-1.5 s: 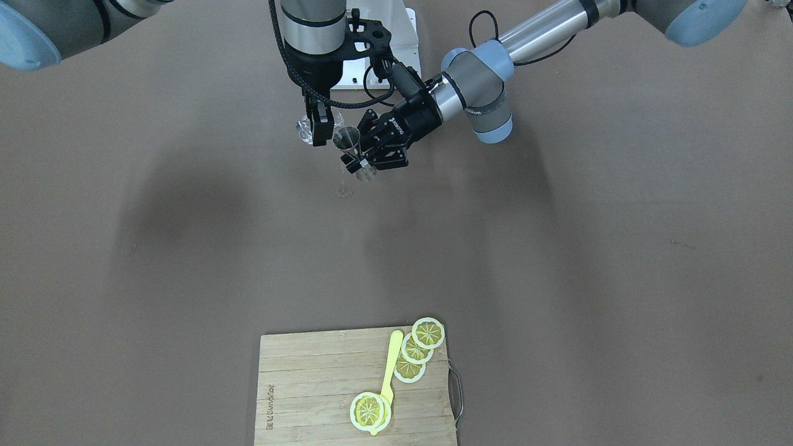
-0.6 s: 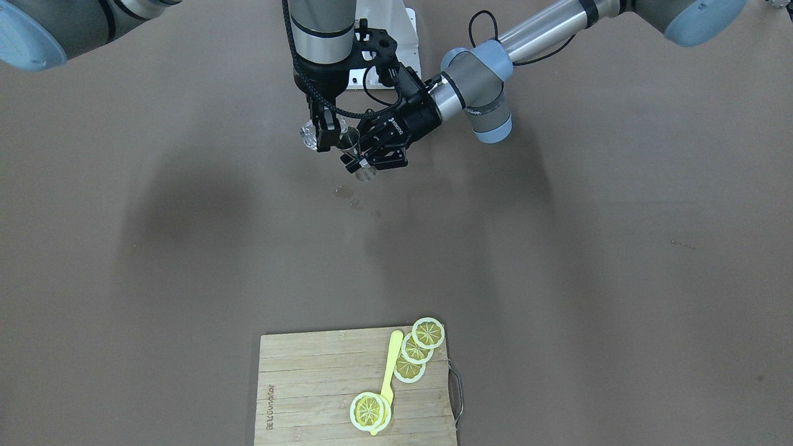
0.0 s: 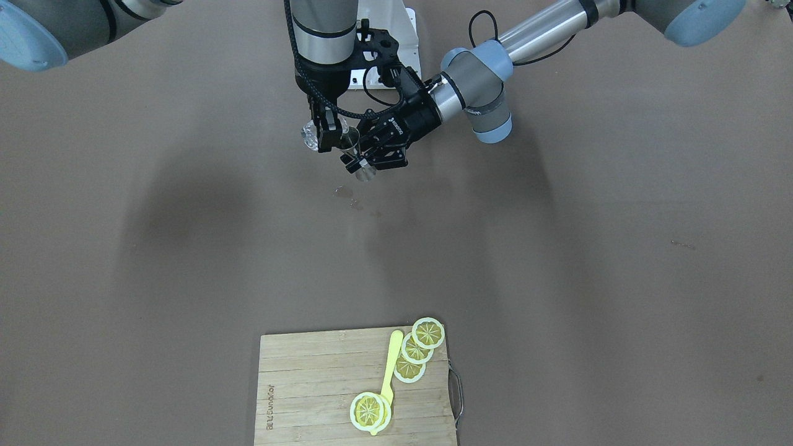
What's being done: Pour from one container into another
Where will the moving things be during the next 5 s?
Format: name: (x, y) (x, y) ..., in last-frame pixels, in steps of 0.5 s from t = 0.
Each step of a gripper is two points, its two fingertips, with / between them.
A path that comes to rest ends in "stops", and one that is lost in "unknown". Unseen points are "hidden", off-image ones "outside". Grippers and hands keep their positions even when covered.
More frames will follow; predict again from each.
small clear glass cup: (325, 131) (327, 132) (329, 133) (325, 132) (317, 129) (289, 128) (202, 135) (141, 147) (97, 162) (54, 177) (30, 193)
steel double-cone jigger: (356, 152) (356, 153) (357, 153) (357, 155) (358, 157) (363, 161) (382, 173) (410, 181) (443, 189) (476, 196) (498, 200)
robot's left gripper: (348, 169)/(343, 162) (348, 169)/(343, 162) (348, 170)/(344, 163) (348, 171)/(344, 163) (349, 171)/(344, 164) (358, 185)/(353, 177) (371, 198)/(365, 190) (404, 213)/(397, 206) (455, 224)/(448, 217) (488, 221)/(480, 214) (501, 218)/(493, 211)
robot's right gripper: (318, 133)/(324, 155) (318, 135)/(324, 157) (322, 134)/(328, 156) (324, 132)/(330, 154) (322, 134)/(326, 157) (291, 140)/(292, 165) (221, 144)/(217, 171) (134, 150)/(125, 178) (87, 163)/(75, 191) (63, 183)/(44, 211) (54, 204)/(31, 230)

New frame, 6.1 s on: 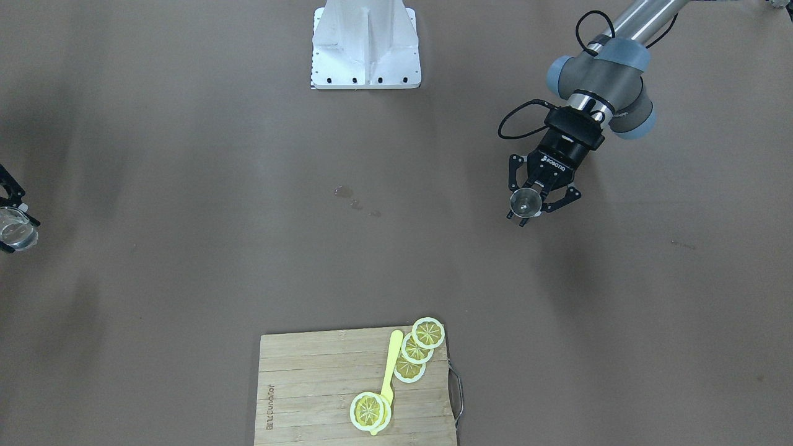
small clear glass cup: (14, 229) (40, 228) (67, 227) (91, 226) (107, 227) (117, 229) stops
steel double-cone jigger: (527, 204) (554, 202) (581, 200) (602, 199) (601, 204) (600, 209) (602, 211) (604, 210) stops
robot's left gripper: (518, 225)/(508, 219) (553, 233)/(541, 229) (584, 227)/(572, 225) (603, 221)/(592, 219) (601, 225)/(590, 225) (599, 227)/(589, 228) (605, 229)/(596, 231) (609, 226)/(600, 228) stops
robot's right gripper: (35, 226)/(13, 249) (58, 224)/(39, 246) (91, 223)/(72, 244) (117, 225)/(98, 245) (132, 226)/(114, 245) (136, 228)/(119, 247) (138, 228)/(121, 247) (138, 228)/(122, 247) (140, 228)/(123, 247) (141, 228)/(124, 247) (143, 217)/(112, 252)

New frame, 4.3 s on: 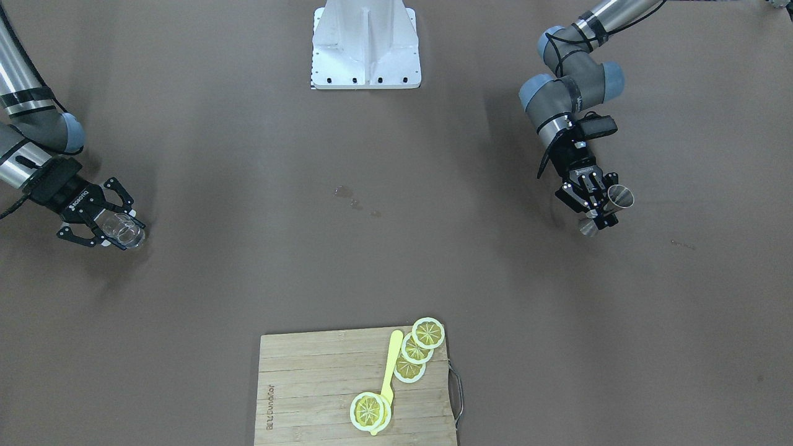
robot's left gripper: (613, 225)/(605, 228) (610, 223)/(601, 226) (609, 222)/(600, 225) (614, 221)/(605, 223) (623, 218)/(614, 220) (620, 215)/(611, 217) (617, 214)/(608, 216) (619, 211)/(601, 216) (624, 206)/(592, 214) (624, 197)/(587, 205) (613, 187)/(575, 193)
robot's right gripper: (140, 228)/(124, 247) (143, 220)/(115, 251) (144, 216)/(112, 251) (143, 215)/(111, 251) (113, 217)/(76, 255) (64, 227)/(14, 263) (23, 242)/outside outside outside outside outside

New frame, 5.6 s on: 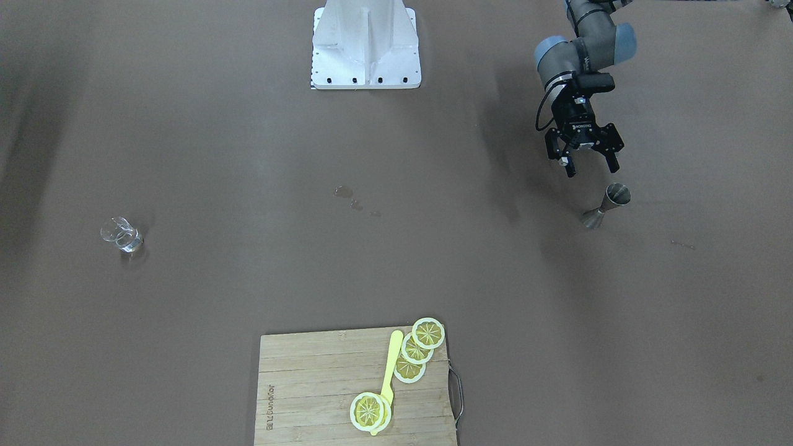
robot's left gripper: (613, 172)/(574, 176) (605, 155)/(564, 157) (590, 150)/(546, 153) (568, 156)/(520, 155) (555, 180)/(504, 173) (572, 216)/(518, 207) (608, 252)/(549, 242) (653, 259)/(592, 249) (708, 251)/(653, 245) (766, 211)/(721, 215) outside/(779, 171)

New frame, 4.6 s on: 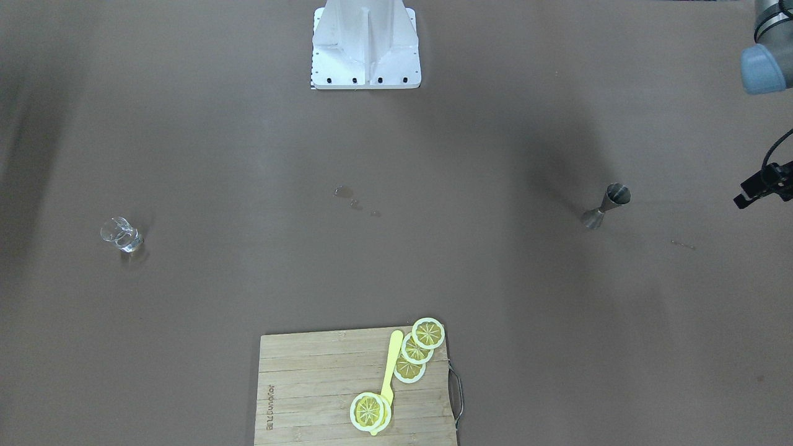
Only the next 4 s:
robot's left gripper: (775, 201)/(734, 207) outside/(790, 163) outside outside stops

